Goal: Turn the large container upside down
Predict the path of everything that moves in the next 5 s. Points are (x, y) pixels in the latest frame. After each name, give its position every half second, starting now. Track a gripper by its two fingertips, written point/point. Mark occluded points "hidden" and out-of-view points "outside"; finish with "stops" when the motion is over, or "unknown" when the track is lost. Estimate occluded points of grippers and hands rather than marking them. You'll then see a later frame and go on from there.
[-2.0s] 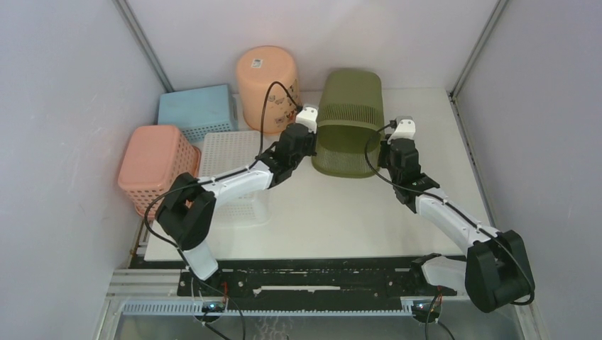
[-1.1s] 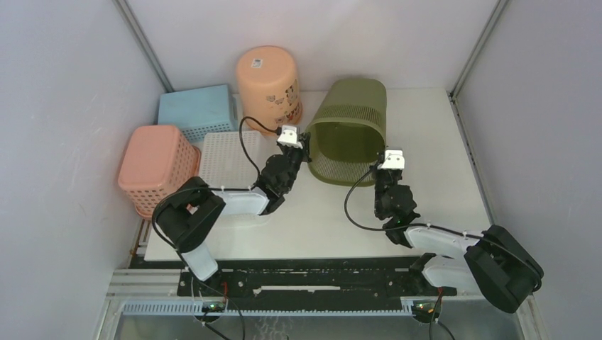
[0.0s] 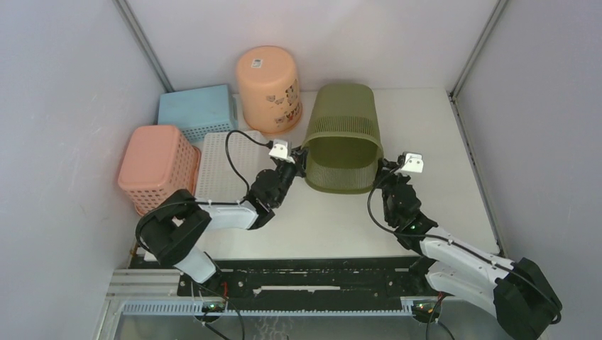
large olive green basket: (344, 137) (343, 136) (343, 135) (344, 130) (346, 127) (350, 106) (353, 84) (356, 64) (360, 67) (362, 78) (360, 76)
robot's left gripper: (306, 146)/(307, 147) (303, 156)/(315, 158) (302, 161)/(320, 163) (310, 154)/(310, 154) (312, 150)/(312, 150) (315, 135)/(315, 135) (316, 116)/(316, 116) (317, 97)/(318, 97) (326, 98)/(328, 97) (328, 104)/(329, 103) (323, 116)/(325, 116)
robot's right gripper: (383, 159)/(383, 159) (375, 170)/(388, 174) (371, 172)/(385, 177) (374, 171)/(374, 171) (373, 167)/(373, 167) (380, 153)/(380, 153) (383, 134)/(383, 134) (384, 114)/(384, 114) (389, 114)/(389, 114) (389, 121)/(389, 121) (385, 131)/(385, 131)

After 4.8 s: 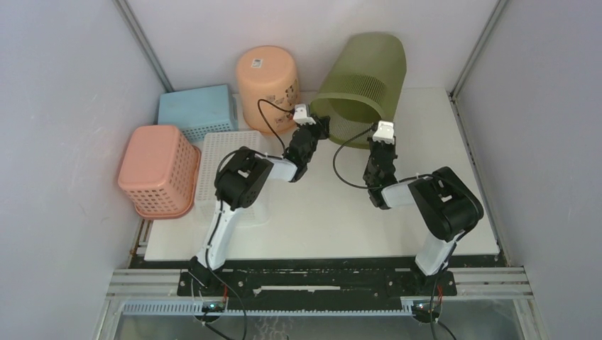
large olive green basket: (362, 89) (358, 62) (353, 42) (344, 40) (343, 71) (346, 119) (349, 135) (350, 142) (349, 146) (348, 145) (351, 138)
robot's left gripper: (328, 117)/(329, 116) (315, 94)/(317, 94) (303, 72)/(306, 73) (293, 64)/(296, 64) (301, 111)/(303, 111) (311, 145)/(312, 145) (311, 158)/(319, 158) (310, 174)/(325, 176) (304, 179)/(323, 180) (305, 167)/(324, 170) (320, 146)/(320, 146)
robot's right gripper: (389, 131)/(389, 131) (387, 114)/(387, 114) (390, 95)/(390, 95) (386, 86)/(386, 86) (377, 129)/(377, 129) (377, 165)/(377, 165) (377, 176)/(377, 176) (374, 178)/(385, 181) (374, 178)/(391, 181) (367, 169)/(385, 169) (384, 155)/(384, 155)

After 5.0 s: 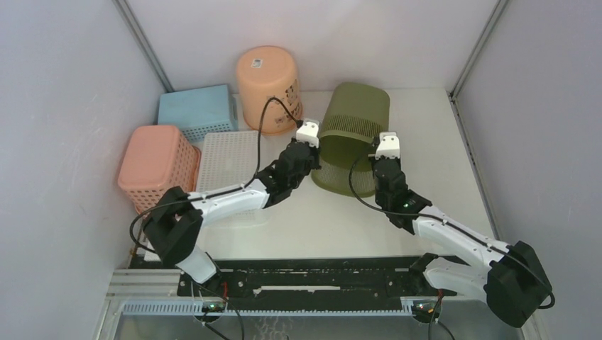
large olive green basket: (352, 137) (362, 122) (374, 97) (384, 83) (384, 86) (373, 108) (372, 114) stops
robot's left gripper: (320, 146)/(320, 146) (321, 132)/(321, 132) (330, 109)/(330, 109) (337, 91)/(338, 91) (334, 78)/(348, 78) (326, 108)/(338, 107) (318, 121)/(330, 121) (307, 135)/(325, 135) (280, 149)/(303, 150) (270, 168)/(293, 169) (271, 170)/(294, 171)
robot's right gripper: (385, 154)/(385, 154) (389, 139)/(389, 139) (393, 121)/(393, 121) (397, 106)/(397, 106) (401, 104)/(401, 104) (397, 125)/(397, 125) (385, 138)/(402, 142) (388, 152)/(404, 158) (385, 151)/(400, 157) (388, 149)/(409, 156) (396, 143)/(400, 145)

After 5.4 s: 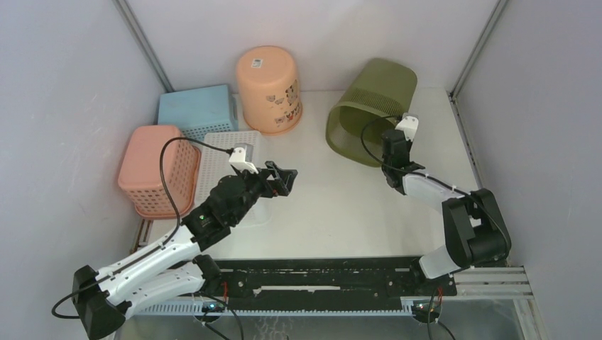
large olive green basket: (373, 111) (382, 105) (391, 99) (387, 92) (406, 90) (432, 88) (434, 86) (432, 86) (424, 94) (386, 111) (377, 107)
robot's left gripper: (272, 170)/(295, 171) (272, 173)/(295, 175) (270, 173)/(291, 176) (270, 175)/(292, 177) (268, 173)/(288, 177) (272, 175)/(292, 180) (275, 177)/(296, 182) (273, 176)/(294, 181) (276, 177)/(296, 182) (279, 180)/(300, 184) (273, 177)/(295, 180)
robot's right gripper: (397, 145)/(397, 145) (409, 126)/(409, 126) (406, 124)/(406, 124) (389, 115)/(389, 115) (401, 105)/(401, 105) (430, 102)/(430, 102) (419, 103)/(419, 103) (420, 98)/(420, 98) (417, 107)/(417, 107) (386, 132)/(386, 132) (388, 128)/(388, 128)

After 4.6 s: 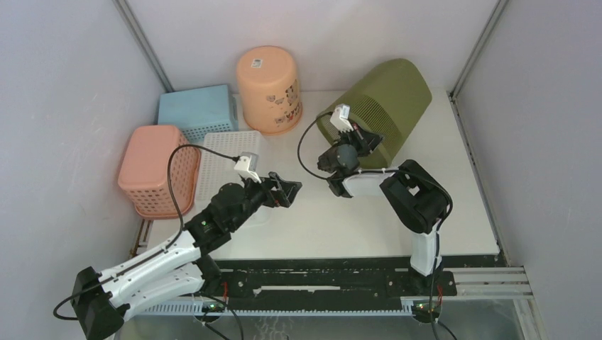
large olive green basket: (379, 115) (376, 105) (353, 104) (338, 104) (345, 170) (340, 159) (327, 139) (322, 130) (323, 130) (319, 130) (312, 131)
robot's left gripper: (278, 180)/(300, 183) (273, 178)/(294, 180) (273, 180)/(295, 183) (277, 177)/(299, 180) (276, 168)/(298, 172) (279, 162)/(303, 168) (286, 152)/(312, 159) (289, 124)/(319, 131) (318, 114)/(348, 120) (313, 108)/(342, 112) (307, 108)/(335, 112)
robot's right gripper: (382, 135)/(382, 135) (391, 125)/(391, 125) (374, 133)/(374, 133) (387, 125)/(387, 125) (393, 169)/(393, 169) (384, 172)/(386, 172) (369, 157)/(388, 157) (372, 153)/(388, 154) (380, 118)/(393, 122) (357, 146)/(369, 149) (354, 155)/(367, 158)

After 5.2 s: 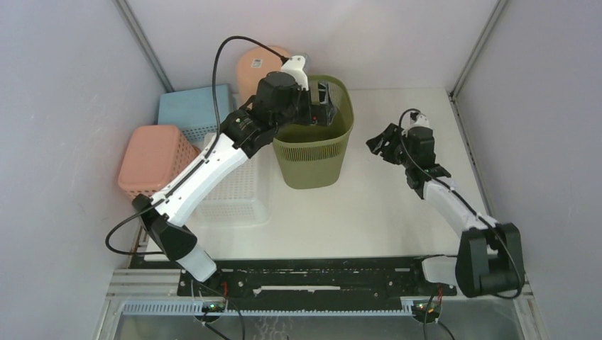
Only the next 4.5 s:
large olive green basket: (311, 131) (306, 132) (298, 132) (296, 133) (294, 133) (293, 136) (292, 138) (292, 137) (322, 134) (364, 128)
robot's left gripper: (306, 106)/(334, 109) (316, 104)/(344, 106) (316, 104)/(344, 106) (322, 116)/(348, 120) (334, 125)/(340, 126) (322, 137)/(333, 141) (322, 144)/(327, 146) (327, 146)/(327, 146) (338, 130)/(338, 130) (371, 113)/(371, 113)
robot's right gripper: (367, 143)/(380, 148) (333, 159)/(344, 161) (329, 198)/(340, 198) (344, 195)/(356, 196) (346, 200)/(358, 201) (346, 201)/(358, 201) (347, 203)/(359, 204) (348, 204)/(359, 205) (353, 204)/(364, 205) (369, 198)/(382, 199)

